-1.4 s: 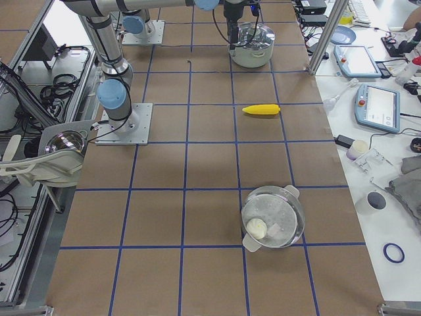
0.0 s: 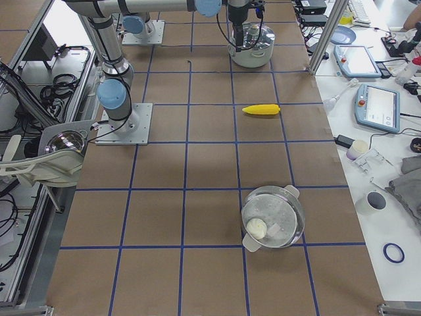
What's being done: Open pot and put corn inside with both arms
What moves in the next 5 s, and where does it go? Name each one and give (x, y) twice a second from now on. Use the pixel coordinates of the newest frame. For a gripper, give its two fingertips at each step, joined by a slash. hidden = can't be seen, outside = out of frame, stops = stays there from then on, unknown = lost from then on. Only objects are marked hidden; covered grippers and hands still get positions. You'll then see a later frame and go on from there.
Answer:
yellow corn cob: (261, 109) (261, 109) (261, 109) (261, 109) (261, 109) (261, 109) (261, 109) (261, 109) (262, 109) (265, 107) (271, 98)
robot's left gripper: outside outside outside outside outside outside (243, 2)/(246, 10) (246, 12)/(250, 20) (249, 18)/(253, 27) (251, 24)/(254, 32) (251, 26)/(254, 33)
robot's right gripper: (238, 39)/(240, 52) (244, 43)/(246, 56) (245, 44)/(246, 58) (245, 44)/(247, 57) (250, 46)/(252, 60) (262, 64)/(264, 78) (271, 84)/(273, 98) (270, 96)/(272, 110) (265, 104)/(267, 116) (269, 106)/(270, 112) (275, 98)/(277, 103)

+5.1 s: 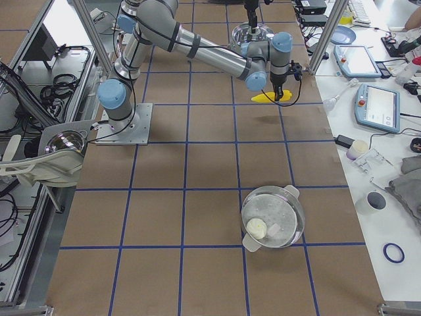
yellow corn cob: (272, 97) (270, 82) (268, 66) (266, 61) (265, 60) (263, 56) (260, 49) (257, 42) (253, 36) (251, 32) (249, 28)
glass pot lid: (253, 35) (253, 30) (252, 24) (251, 18) (249, 15) (249, 14) hidden hidden hidden hidden hidden
robot's left gripper: (251, 26)/(254, 33) (253, 28)/(255, 32) (255, 26)/(257, 32) (256, 25)/(259, 31) (257, 26)/(259, 33) (258, 27)/(260, 31) (259, 22)/(261, 26) (259, 11)/(261, 15) (255, 1)/(257, 5) outside outside
robot's right gripper: (276, 96)/(277, 101) (277, 80)/(278, 85) (273, 65)/(274, 70) (270, 59)/(270, 64) (269, 59)/(270, 64) (269, 59)/(269, 64) (266, 53)/(266, 57) (261, 44)/(261, 48) (257, 37)/(257, 41) (254, 26)/(254, 30) (253, 29)/(253, 33)

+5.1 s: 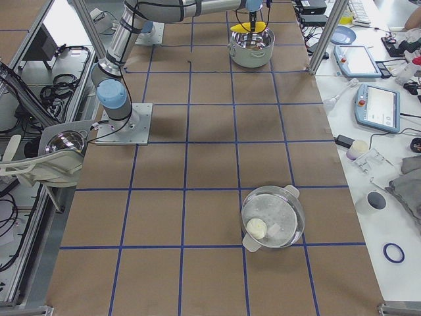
yellow corn cob: (249, 28) (250, 34) (251, 41) (252, 45) stops
robot's left gripper: outside (245, 1)/(245, 4) (241, 8)/(242, 11) (237, 13)/(237, 17) (235, 15)/(234, 19) (235, 13)/(235, 18) (235, 4)/(235, 11) outside outside outside outside
robot's right gripper: (253, 30)/(253, 34) (254, 34)/(253, 39) (254, 29)/(254, 39) (253, 24)/(255, 35) (255, 28)/(258, 39) (243, 33)/(247, 45) (235, 38)/(239, 50) stops

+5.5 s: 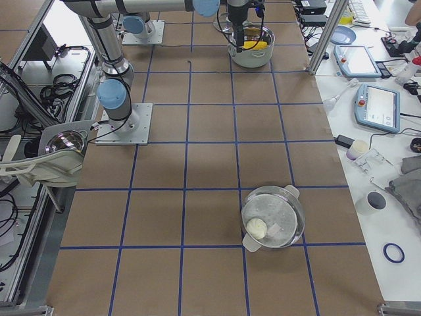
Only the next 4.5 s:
glass pot lid: (237, 23) (241, 25) (245, 27) (247, 29) (248, 30) (250, 31) (251, 33) stops

